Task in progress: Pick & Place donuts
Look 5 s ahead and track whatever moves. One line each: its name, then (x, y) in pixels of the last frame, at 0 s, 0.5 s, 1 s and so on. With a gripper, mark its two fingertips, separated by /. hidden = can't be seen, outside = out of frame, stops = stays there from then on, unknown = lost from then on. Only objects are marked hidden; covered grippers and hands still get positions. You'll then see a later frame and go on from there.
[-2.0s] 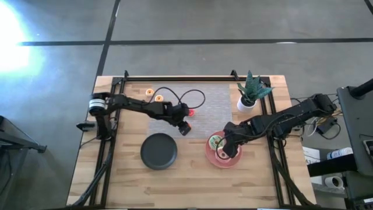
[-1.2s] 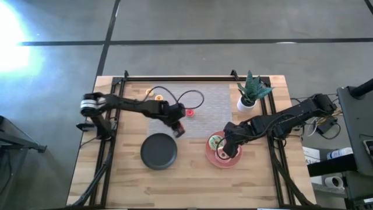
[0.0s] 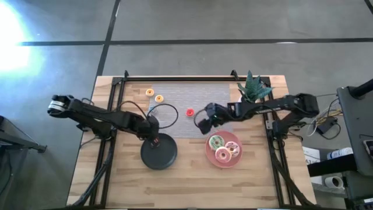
small red donut: (190, 112) hidden hidden hidden hidden hidden hidden hidden hidden (166, 138) (166, 138)
robot's left gripper: (154, 133)/(157, 137) (156, 122)/(159, 125) (155, 121)/(158, 124) (153, 122)/(156, 125) (140, 118)/(144, 121) (135, 114)/(138, 117) (133, 115)/(136, 118) (143, 111)/(146, 114) (147, 105)/(150, 107) (150, 107)/(154, 108) (151, 107)/(151, 107)
robot's right gripper: (200, 125)/(204, 122) (191, 112)/(195, 109) (189, 113)/(193, 110) (187, 114)/(187, 114) (168, 134)/(168, 134) (165, 141)/(166, 141) (166, 137)/(169, 132) (178, 124)/(181, 118) (182, 118)/(185, 113) stops

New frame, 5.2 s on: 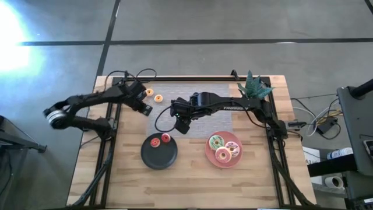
small red donut: (166, 138) (166, 138) (165, 137) (165, 137) (164, 136) (162, 136) (160, 139) (158, 143) (158, 145) (159, 146) hidden
small blue donut: (149, 111) (145, 138) (145, 144) (146, 150) (147, 155) (147, 156) (147, 155) hidden hidden hidden hidden
robot's left gripper: (146, 109)/(146, 109) (143, 134)/(143, 134) (143, 147)/(143, 147) (145, 149)/(147, 151) (144, 149)/(146, 152) (145, 150)/(147, 153) (145, 150)/(147, 154) (149, 150)/(151, 154) (149, 152)/(150, 156) (153, 155)/(154, 157) (159, 154)/(159, 154)

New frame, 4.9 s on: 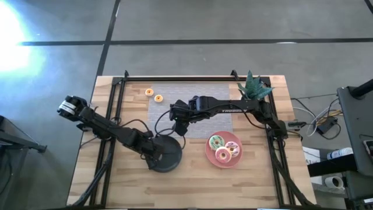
robot's left gripper: (159, 154)/(159, 154) (159, 157)/(159, 158) (156, 148)/(157, 151) (156, 144)/(155, 148) (157, 144)/(155, 148) (157, 142)/(156, 148) (158, 142)/(157, 147) (158, 144)/(158, 146) (159, 147)/(159, 147) (164, 145)/(164, 145) (161, 143)/(161, 143)
robot's right gripper: (182, 119)/(186, 114) (183, 119)/(186, 114) (182, 122)/(186, 117) (182, 125)/(186, 120) (182, 124)/(186, 119) (182, 124)/(186, 118) (182, 123)/(186, 118) (183, 123)/(187, 118) (184, 118)/(187, 113) (190, 116)/(193, 113) (196, 115)/(199, 112)

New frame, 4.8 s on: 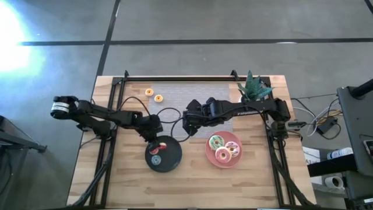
small red donut: (161, 146) (161, 141) (160, 138) stops
small yellow donut: (149, 92) (149, 92) (149, 92) (149, 92) hidden hidden (149, 92) (149, 92) (149, 92) (154, 88) (161, 82)
robot's left gripper: (161, 145)/(161, 145) (161, 140)/(161, 140) (158, 135)/(159, 137) (155, 123)/(156, 125) (150, 104)/(154, 107) (146, 87)/(151, 90) (146, 86)/(150, 89) (145, 85)/(149, 87) (146, 89)/(150, 91) (149, 91)/(149, 91) (153, 84)/(153, 84)
robot's right gripper: (194, 116)/(197, 113) (199, 115)/(202, 112) (199, 115)/(203, 112) (201, 110)/(204, 107) (201, 98)/(203, 95) (203, 89)/(206, 86) (201, 83)/(203, 80) (198, 81)/(201, 79) (198, 81)/(201, 78) (199, 80)/(201, 78) (195, 83)/(198, 80)

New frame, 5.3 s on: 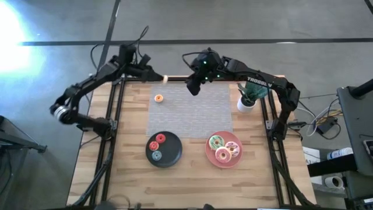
small yellow donut: (165, 79) (161, 76) (157, 64) (161, 57) (171, 59) (175, 59) (176, 61) hidden hidden hidden hidden
robot's left gripper: (163, 78)/(163, 78) (159, 74)/(159, 74) (152, 62)/(152, 62) (155, 53)/(155, 53) (168, 55)/(168, 55) (170, 56)/(170, 56) (170, 58)/(172, 60) (161, 85)/(163, 87) (152, 99)/(154, 101) (142, 112)/(144, 114) (139, 117)/(140, 119)
robot's right gripper: (185, 82)/(187, 80) (179, 91)/(180, 87) (173, 79)/(174, 74) (169, 68)/(173, 59) (171, 63)/(177, 53) (174, 62)/(179, 55) (176, 62)/(178, 60) (182, 77)/(182, 77) (180, 110)/(180, 110) (171, 127)/(171, 127) (170, 137)/(170, 137)

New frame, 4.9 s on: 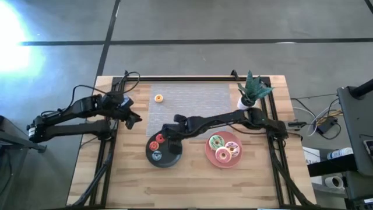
robot's left gripper: (139, 116)/(141, 119) (138, 120)/(140, 122) (137, 119)/(138, 121) (136, 119)/(137, 121) (136, 119)/(137, 121) (136, 118)/(137, 121) (142, 111)/(144, 113) (157, 103)/(159, 104) (156, 93)/(159, 95) (157, 94)/(159, 96) (158, 97)/(159, 98)
robot's right gripper: (171, 136)/(171, 136) (171, 139)/(171, 139) (171, 138)/(171, 136) (171, 147)/(171, 142) (168, 151)/(169, 141) (162, 120)/(166, 114) (165, 110)/(169, 104) (180, 93)/(185, 87) (182, 95)/(187, 88) (184, 100)/(189, 93) (182, 101)/(186, 95)

